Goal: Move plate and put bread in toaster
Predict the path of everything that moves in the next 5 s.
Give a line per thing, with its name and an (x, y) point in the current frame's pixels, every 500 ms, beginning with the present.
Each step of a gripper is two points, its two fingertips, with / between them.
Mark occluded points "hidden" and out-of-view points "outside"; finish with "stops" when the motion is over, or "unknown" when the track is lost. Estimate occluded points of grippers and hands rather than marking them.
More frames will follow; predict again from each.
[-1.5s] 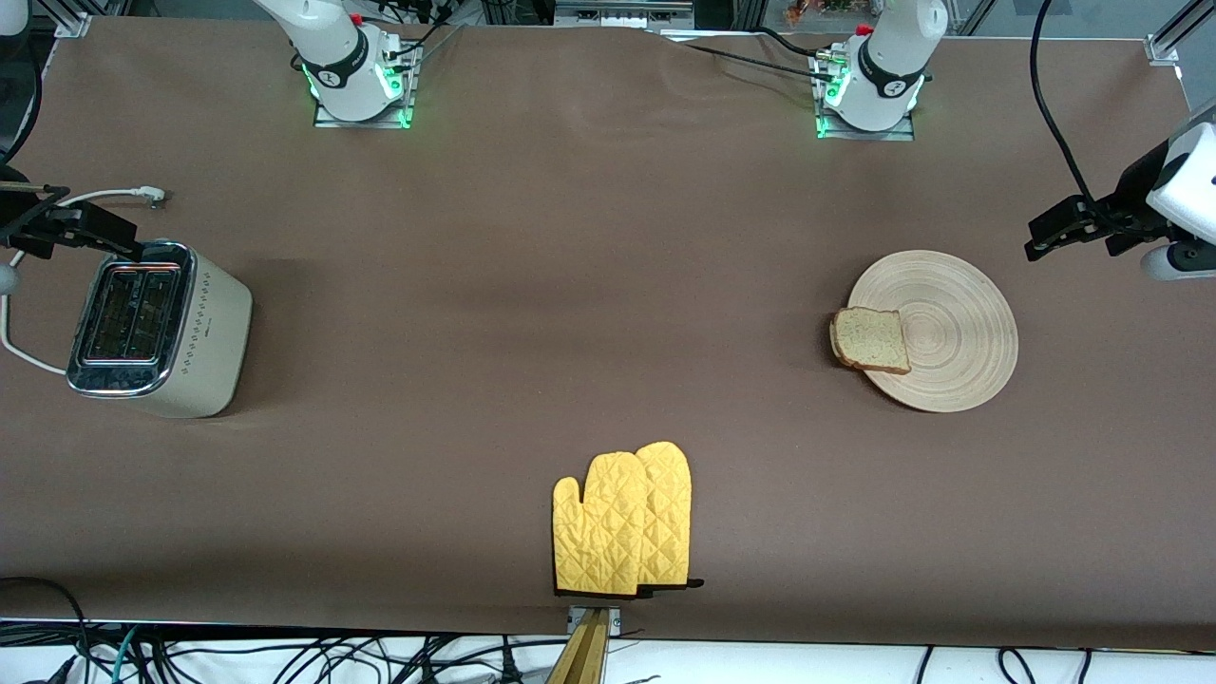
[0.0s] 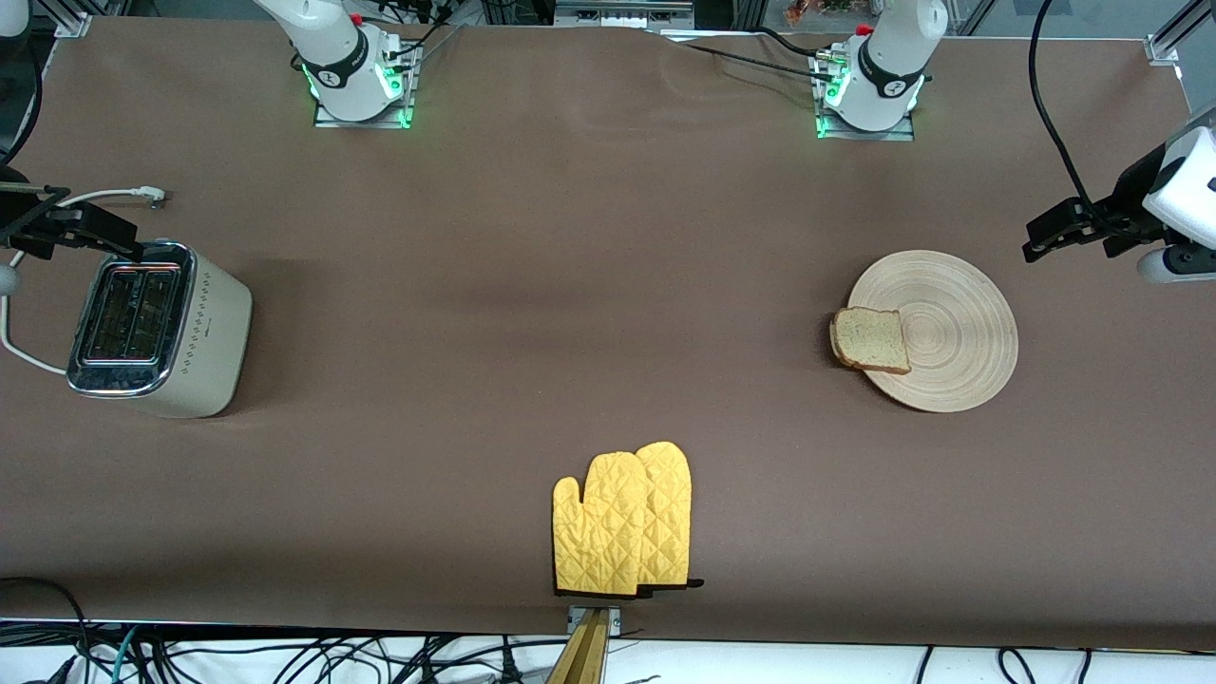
robot's left gripper: (1029, 254)/(1103, 249) (1028, 255)/(1102, 250) (1038, 266)/(1110, 260) (1082, 311)/(1148, 308) (1089, 328)/(1142, 336) (1077, 336)/(1114, 350) (1040, 330)/(1059, 346) (1026, 321)/(1037, 339) (1022, 316)/(1029, 335) (1014, 317)/(1018, 336) (1008, 318)/(1010, 337)

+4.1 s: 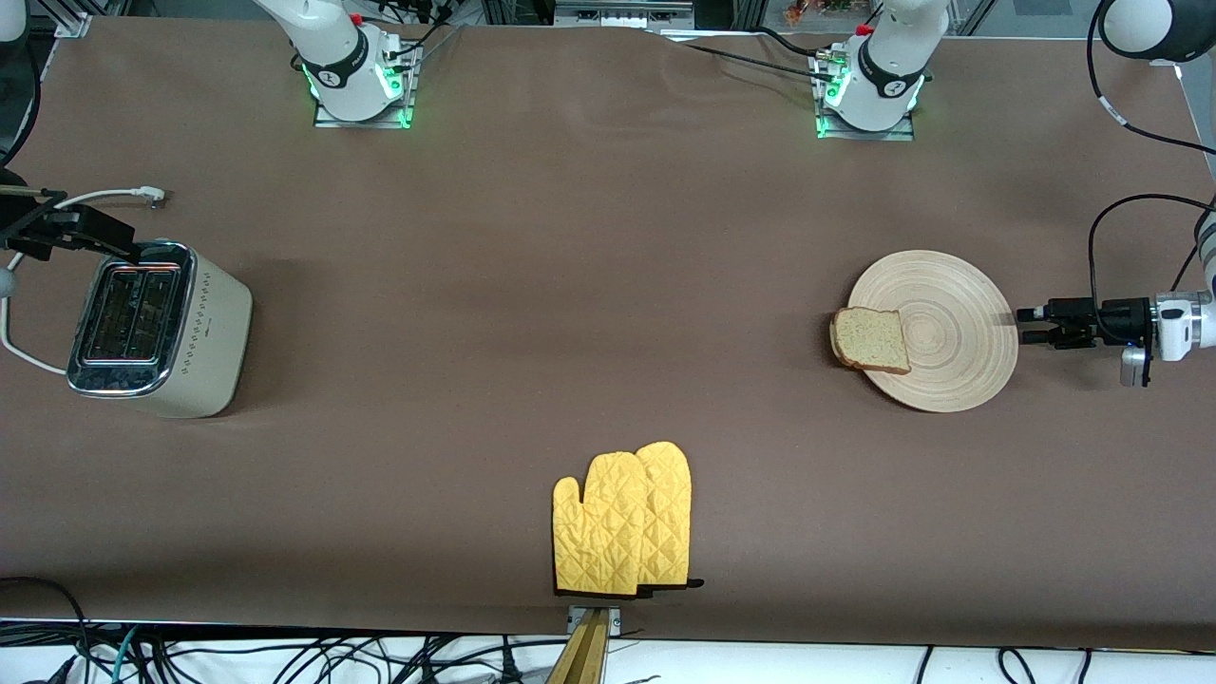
round wooden plate: (931, 331) (931, 331) (931, 331) (931, 331) (931, 331) (931, 331) (931, 329) (931, 329) (928, 330) (906, 341) (871, 364)
slice of bread: (870, 340) (870, 340) (870, 340) (870, 340) (870, 340) (870, 340) (866, 324) (866, 319) (861, 323) (841, 334) (799, 356)
robot's left gripper: (1019, 316)/(1024, 336) (1014, 317)/(1017, 337) (1006, 318)/(1007, 337) (1002, 317)/(1001, 337) (991, 322)/(990, 336) (983, 324)/(982, 332) (979, 327)/(979, 329) (978, 327)/(978, 329) (975, 325)/(975, 327) (954, 339)/(953, 340) (924, 352)/(923, 353)

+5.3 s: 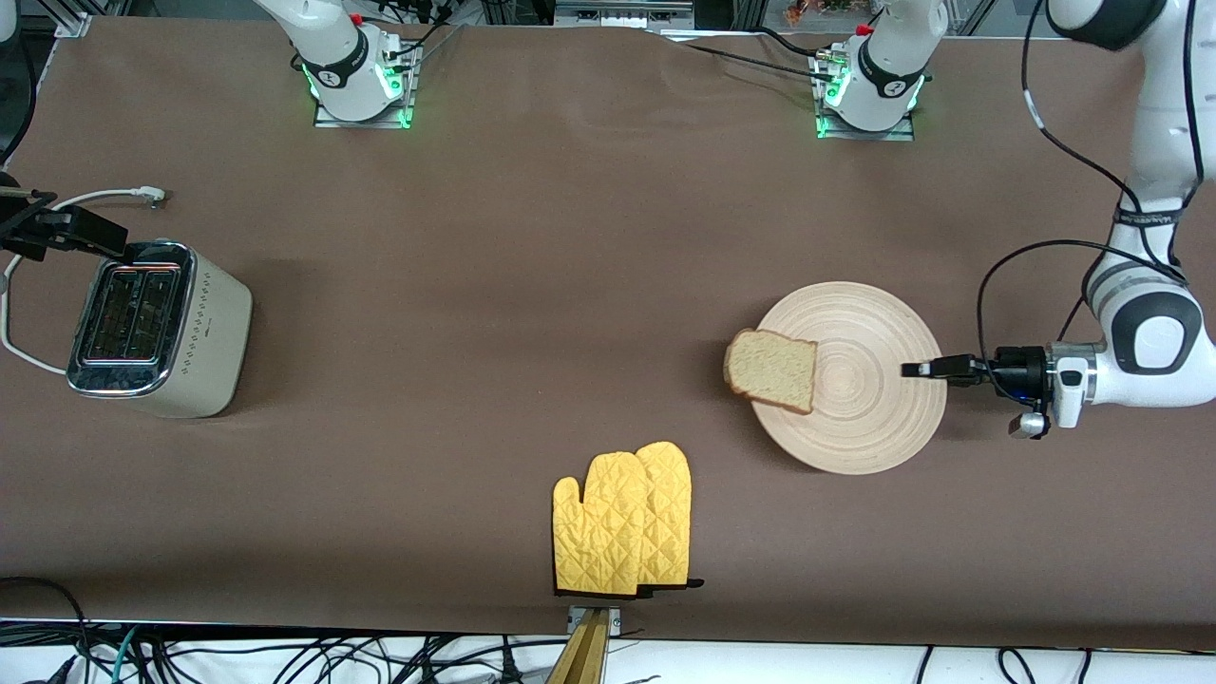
round wooden plate: (849, 378) (747, 368) (644, 359) (576, 347) (550, 344) (549, 349) (554, 356) (565, 367) (577, 378) (585, 386) (585, 386)
slice of bread: (771, 371) (670, 367) (568, 363) (505, 355) (482, 352) (481, 357) (486, 366) (497, 375) (509, 386) (519, 393) (519, 393)
robot's left gripper: (900, 370)/(900, 371) (789, 347)/(789, 348) (695, 343)/(697, 344) (626, 329)/(628, 329) (599, 326)/(600, 327) (597, 331)/(599, 332) (602, 337)/(604, 337) (630, 361)/(632, 362) (631, 363)/(639, 365) (694, 372)/(710, 377) (800, 359)/(824, 363)
robot's right gripper: (47, 254)/(127, 258) (47, 254)/(127, 258) (47, 254)/(127, 258) (47, 254)/(127, 258) (45, 254)/(125, 258) (39, 255)/(118, 261) (65, 267)/(142, 271) (88, 268)/(165, 270) (137, 285)/(209, 283) (223, 335)/(284, 330) (319, 389)/(367, 386)

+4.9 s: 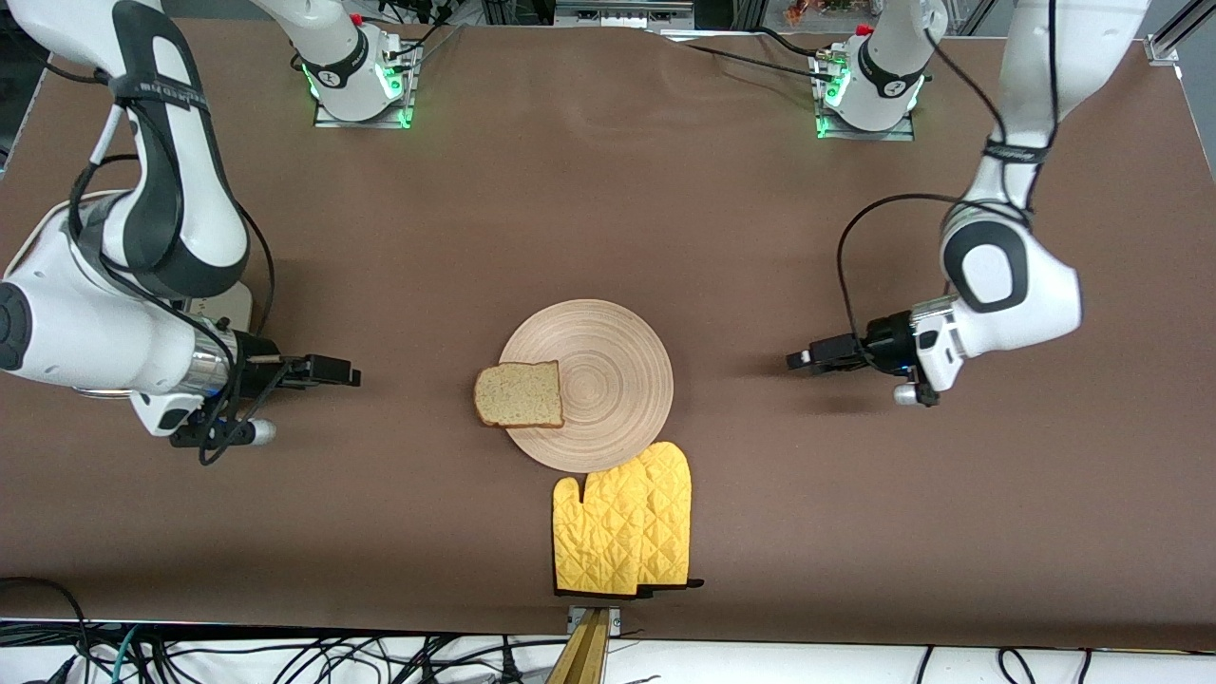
slice of bread: (519, 393) (519, 393) (519, 393) (519, 393) (519, 393) (520, 392) (524, 391) (515, 386) (440, 373) (312, 347) (193, 318)
robot's left gripper: (786, 363)/(807, 368) (862, 331)/(904, 334) (943, 301)/(1001, 304) (996, 280)/(1067, 281) (998, 276)/(1070, 277) (1004, 277)/(1075, 277) (1003, 278)/(1074, 277) stops
robot's right gripper: (306, 383)/(356, 379) (395, 415)/(437, 415) (436, 420)/(472, 419) (449, 417)/(482, 416) (463, 404)/(497, 403) (480, 399)/(499, 398) (497, 392)/(502, 392) (493, 391)/(497, 390) (431, 375)/(436, 374) (281, 344)/(286, 343) (149, 314)/(155, 314)

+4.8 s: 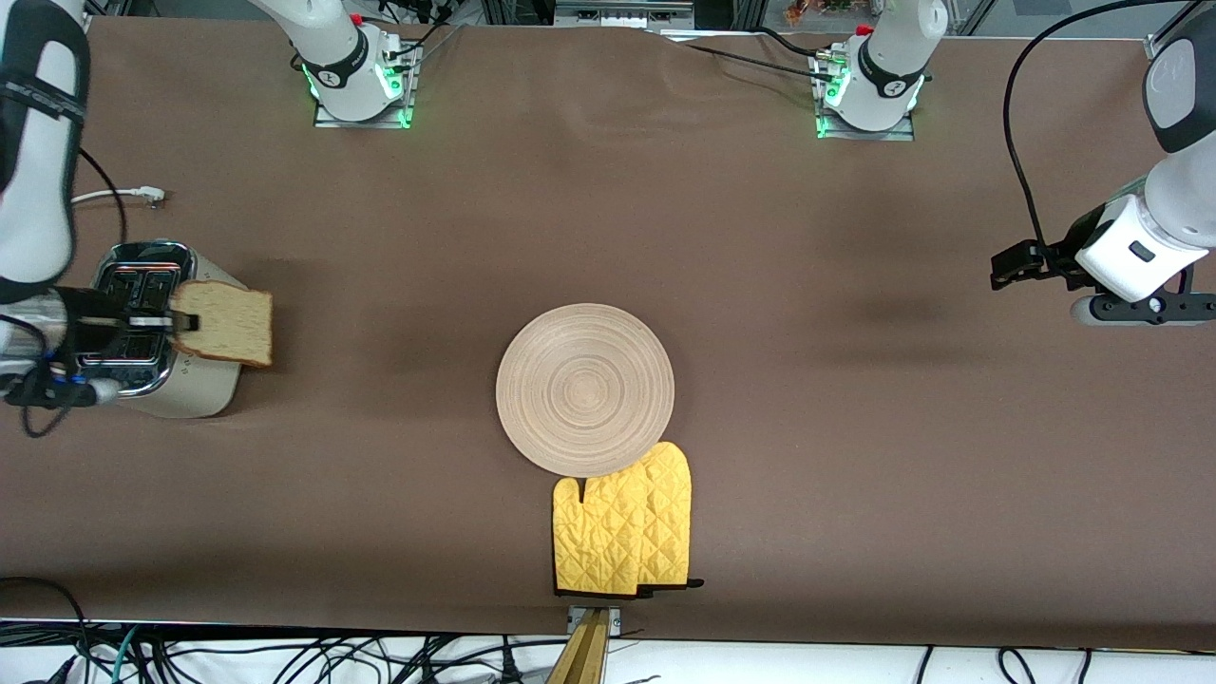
slice of bread: (222, 323) (133, 307) (93, 300) (99, 305) (106, 312) (116, 319) (126, 319) (136, 319) stops
robot's right gripper: (193, 322)/(198, 322) (87, 301)/(93, 302) (58, 297)/(65, 298) (64, 299)/(71, 300) (74, 311)/(81, 312) (93, 326)/(100, 326) (115, 329)/(122, 329) (133, 332)/(139, 333) (132, 339)/(161, 341) (106, 346)/(167, 348) (63, 319)/(128, 319)

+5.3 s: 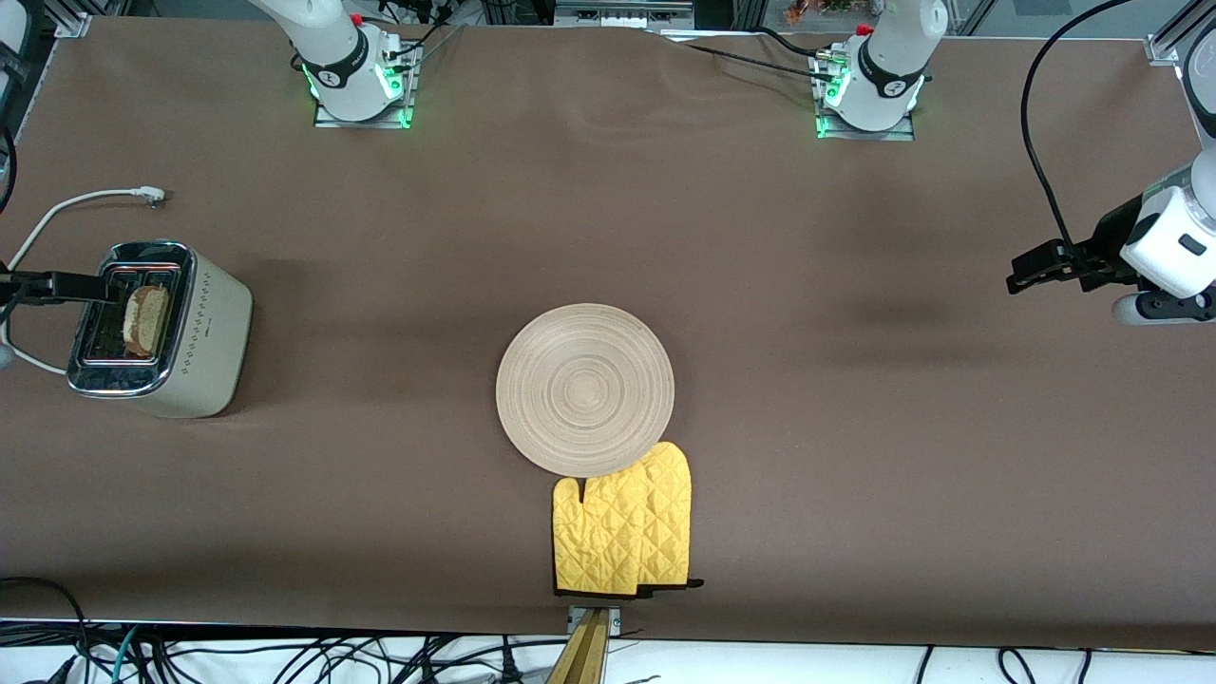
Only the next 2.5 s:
robot's right gripper: (48, 297)/(116, 295) (72, 296)/(141, 289) (101, 294)/(171, 280) (119, 269)/(189, 263) (139, 261)/(206, 253) (69, 239)/(144, 234)

